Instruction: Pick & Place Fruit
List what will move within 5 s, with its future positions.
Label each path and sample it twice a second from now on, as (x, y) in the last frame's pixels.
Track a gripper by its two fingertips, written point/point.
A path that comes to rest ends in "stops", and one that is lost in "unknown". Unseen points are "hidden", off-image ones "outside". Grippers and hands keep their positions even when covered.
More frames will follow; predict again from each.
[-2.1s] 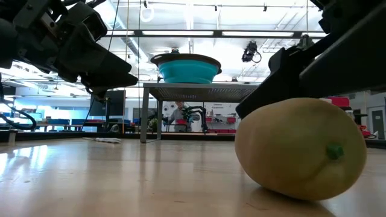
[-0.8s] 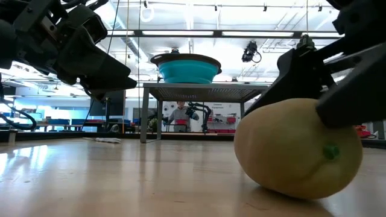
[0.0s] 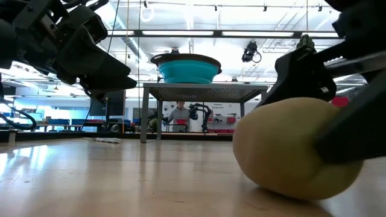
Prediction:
yellow-orange toy fruit: (299, 149) (251, 109) (203, 69) (165, 37) hidden hidden hidden hidden hidden hidden hidden
robot's left gripper: (135, 84)/(129, 72) (135, 84)/(129, 72) (135, 84)/(129, 72) (132, 82)/(124, 70) (130, 81)/(121, 70) (127, 80)/(117, 68) (127, 80)/(117, 68) (127, 80)/(117, 69) (130, 74)/(123, 63) (107, 78)/(109, 73) (103, 105)/(110, 104)
robot's right gripper: (320, 155)/(246, 133) (312, 162)/(247, 138) (236, 60)/(220, 77) (146, 25)/(166, 31) (169, 23)/(186, 23) (175, 48)/(190, 50) (181, 47)/(197, 50) (188, 6)/(192, 27) (227, 36)/(227, 66) (213, 62)/(215, 86) (215, 67)/(215, 90)

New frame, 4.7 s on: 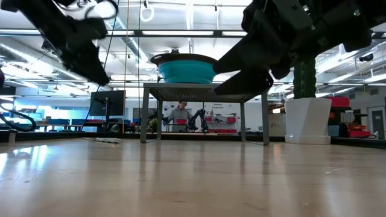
utensil with white and teal handle: (103, 140) (103, 140) (103, 140) (103, 140) (103, 140) (100, 140) (87, 140) (84, 140) (81, 139) stops
robot's left gripper: (106, 84)/(109, 81) (103, 115)/(110, 116) (102, 129)/(110, 131) (101, 131)/(109, 134) (105, 132)/(114, 135) (98, 138)/(106, 141) (87, 124)/(94, 128) (83, 132)/(93, 134) (79, 137)/(89, 141) (78, 139)/(86, 142) (73, 142)/(80, 145)
robot's right gripper: (213, 71)/(215, 92) (214, 64)/(214, 88) (214, 64)/(214, 88) (216, 63)/(215, 88) (216, 62)/(215, 88) (217, 63)/(216, 89) stops

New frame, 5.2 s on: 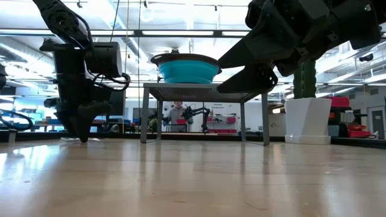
utensil with white and teal handle: (81, 140) (85, 140) (67, 135) (53, 118) (97, 69) (149, 21) (165, 11) (169, 9) (179, 9) (188, 10) (188, 10)
robot's left gripper: (71, 143)/(78, 146) (72, 145)/(74, 146) (56, 142)/(58, 143) (46, 119)/(48, 119) (98, 80)/(98, 77) (157, 16)/(156, 11) outside outside outside outside outside
robot's right gripper: (219, 66)/(218, 91) (219, 65)/(218, 91) (220, 65)/(218, 91) (221, 65)/(218, 91) (211, 29)/(207, 64) outside/(201, 14) outside/(191, 3) outside outside outside (188, 2)/(193, 22)

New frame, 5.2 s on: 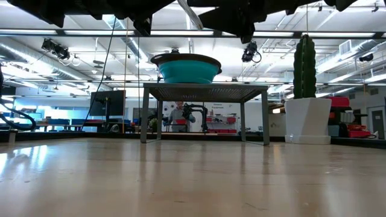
robot's right gripper: (188, 4)/(193, 22) (191, 17)/(194, 27) (191, 20)/(193, 28) (188, 20)/(190, 27) (178, 19)/(181, 26) (177, 16)/(179, 23) (175, 14)/(178, 21) (177, 0)/(180, 11) (179, 12)/(181, 18) (179, 12)/(181, 18) (178, 8)/(180, 15)

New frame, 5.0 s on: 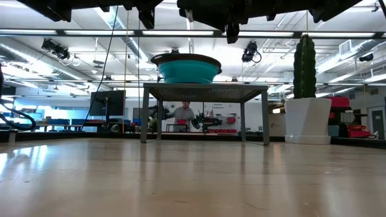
utensil with white and teal handle: (187, 7) (187, 8) (184, 79) (181, 145) (181, 146) (182, 146) (182, 146) (182, 146) (182, 146) (182, 146) (186, 148)
robot's left gripper: outside outside outside outside (155, 46)/(156, 39) (139, 73)/(141, 69) (130, 77)/(130, 73) (132, 69)/(131, 62) (133, 64)/(131, 58) stops
robot's right gripper: (178, 8)/(180, 15) (178, 8)/(180, 15) (178, 11)/(180, 17) (181, 32)/(182, 36) (186, 53)/(189, 58) (173, 91)/(180, 93) (175, 121)/(183, 122) (174, 128)/(186, 129) (177, 136)/(189, 137) (177, 142)/(189, 142) (172, 148)/(182, 147)

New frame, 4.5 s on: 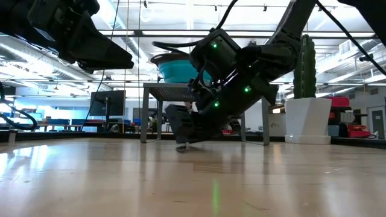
utensil with white and teal handle: (182, 146) (186, 148) (191, 151) (197, 153) (203, 156) (207, 156) (215, 158) (233, 162) (244, 165) stops
robot's left gripper: (133, 64)/(131, 57) (132, 66)/(130, 59) (131, 67)/(129, 60) (131, 67)/(129, 60) (131, 67)/(128, 60) (132, 63)/(129, 56) (132, 63)/(129, 55) (132, 63)/(129, 55) (132, 63)/(129, 55) (135, 55)/(133, 46) (141, 47)/(139, 35)
robot's right gripper: (177, 142)/(189, 142) (172, 148)/(182, 147) (185, 156)/(187, 154) (252, 159)/(242, 157) (191, 100)/(188, 101) (202, 152)/(198, 146) (215, 163)/(209, 158) (263, 170)/(250, 167) (253, 144)/(241, 142) (215, 109)/(213, 115) (291, 141)/(287, 151)

